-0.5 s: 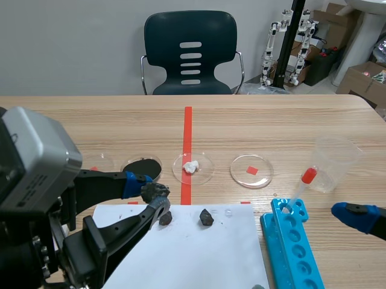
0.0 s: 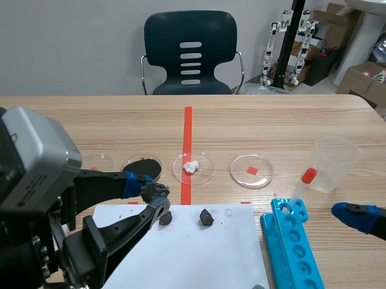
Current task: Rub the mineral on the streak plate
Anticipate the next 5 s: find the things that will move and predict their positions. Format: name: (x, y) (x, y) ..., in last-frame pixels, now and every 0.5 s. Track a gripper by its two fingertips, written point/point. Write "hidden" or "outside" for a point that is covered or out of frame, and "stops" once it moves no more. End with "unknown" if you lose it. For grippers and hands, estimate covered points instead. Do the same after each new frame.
dark rough mineral: (155, 193) (147, 193) (139, 193) (131, 194) hidden hidden hidden hidden hidden hidden hidden
robot's left gripper: (150, 188)/(158, 198) (150, 188)/(158, 198) (147, 198)/(155, 208) (126, 196)/(134, 200) (60, 212)/(69, 211) (48, 219)/(57, 218) (48, 227)/(57, 226) (40, 222)/(49, 221) (57, 220)/(65, 219) (34, 223)/(43, 222) (47, 222)/(55, 221)

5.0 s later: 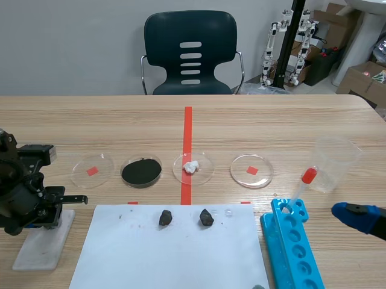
dark rough mineral: hidden hidden hidden (41, 217) hidden hidden hidden (48, 148) (105, 161) (119, 168) (118, 172)
robot's left gripper: (47, 222)/(55, 221) (57, 222)/(66, 221) (32, 220)/(41, 219) (44, 218)/(52, 217) (52, 217)/(60, 216) (33, 218)/(42, 218) (36, 197)/(45, 197) (35, 148)/(45, 148) (105, 152)/(113, 156) (117, 167)/(124, 175) (117, 169)/(124, 177)

